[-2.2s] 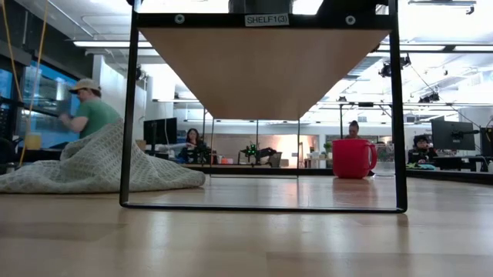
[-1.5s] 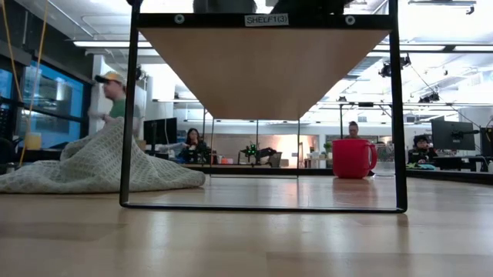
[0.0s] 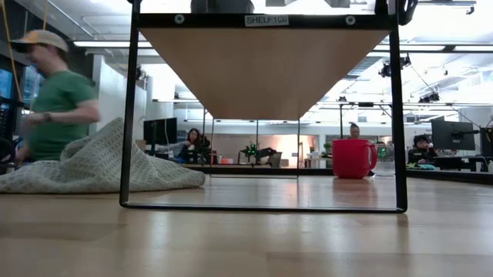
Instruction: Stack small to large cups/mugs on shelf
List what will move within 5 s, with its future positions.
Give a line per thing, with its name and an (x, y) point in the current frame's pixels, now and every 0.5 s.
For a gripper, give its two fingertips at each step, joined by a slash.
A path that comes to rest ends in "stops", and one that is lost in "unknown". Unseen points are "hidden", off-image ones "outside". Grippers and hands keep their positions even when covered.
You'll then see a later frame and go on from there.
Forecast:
red mug: (353, 158) (353, 158) (353, 158) (353, 158) (353, 158) (353, 158) (351, 157) (350, 156) (357, 118) (371, 55) (356, 10)
robot's right gripper: (348, 8)/(348, 8) (352, 58)/(352, 58) (363, 63)/(363, 63) (364, 78)/(364, 78) (348, 128)/(367, 131) (353, 145)/(374, 146) (350, 154)/(371, 156) (360, 156)/(363, 156) (354, 134)/(354, 134) (379, 79)/(379, 79) (371, 4)/(371, 4)

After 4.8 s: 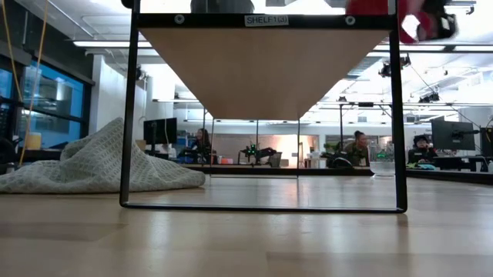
red mug: (380, 17) (328, 3) (312, 5) (304, 6) (300, 8) (296, 9) (295, 9) (290, 17) (285, 22) stops
robot's right gripper: (400, 41)/(400, 41) (345, 9)/(345, 9) (323, 39)/(323, 39) (318, 46)/(318, 46) (309, 42)/(320, 49) (305, 14)/(317, 26) outside (306, 21)/(306, 21) (297, 30)/(297, 30) outside (363, 14)/(363, 14)

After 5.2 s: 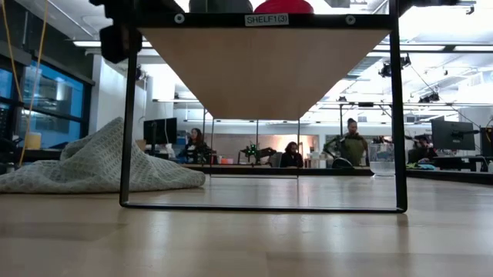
dark gray mug: (220, 14) (222, 25) (223, 29) stops
clear cup with handle: (384, 160) (384, 160) (384, 160) (384, 160) (382, 160) (380, 160) (377, 160) (377, 155) (379, 116) (382, 62) hidden
robot's left gripper: (179, 10)/(179, 10) (192, 19)/(192, 19) (185, 21)/(185, 21) outside outside stops
robot's right gripper: (386, 31)/(386, 31) (390, 38)/(390, 38) (392, 41)/(392, 41) (363, 33)/(363, 33) (382, 111)/(404, 111) (388, 147)/(408, 152) (384, 163)/(399, 167) (390, 166)/(392, 166) (388, 142)/(388, 142) (393, 28)/(393, 28) outside

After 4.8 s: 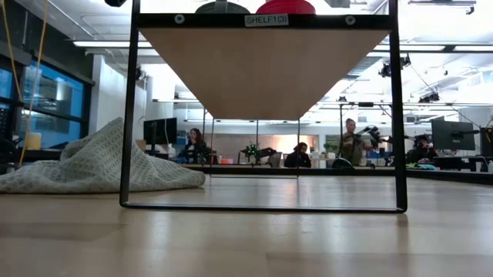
clear cup with handle: hidden hidden hidden hidden hidden hidden hidden hidden (313, 2) (308, 3) (301, 4)
robot's right gripper: outside outside outside outside outside outside outside outside outside (320, 15)/(320, 15) (313, 11)/(313, 11)

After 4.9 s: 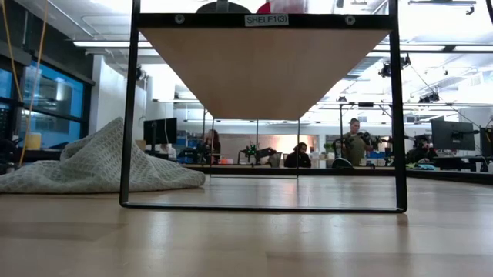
robot's right gripper: (316, 13)/(316, 13) (314, 12)/(314, 12) (310, 8)/(318, 16) outside outside/(386, 3) outside outside outside outside stops

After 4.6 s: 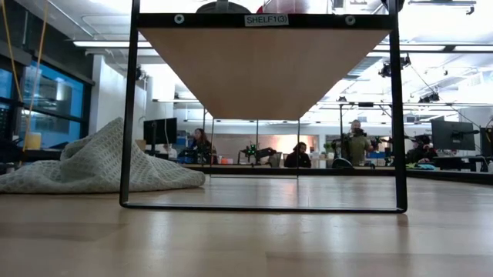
large clear cup: hidden hidden hidden hidden hidden hidden (176, 1) (189, 1) (189, 3) (194, 4) (189, 5)

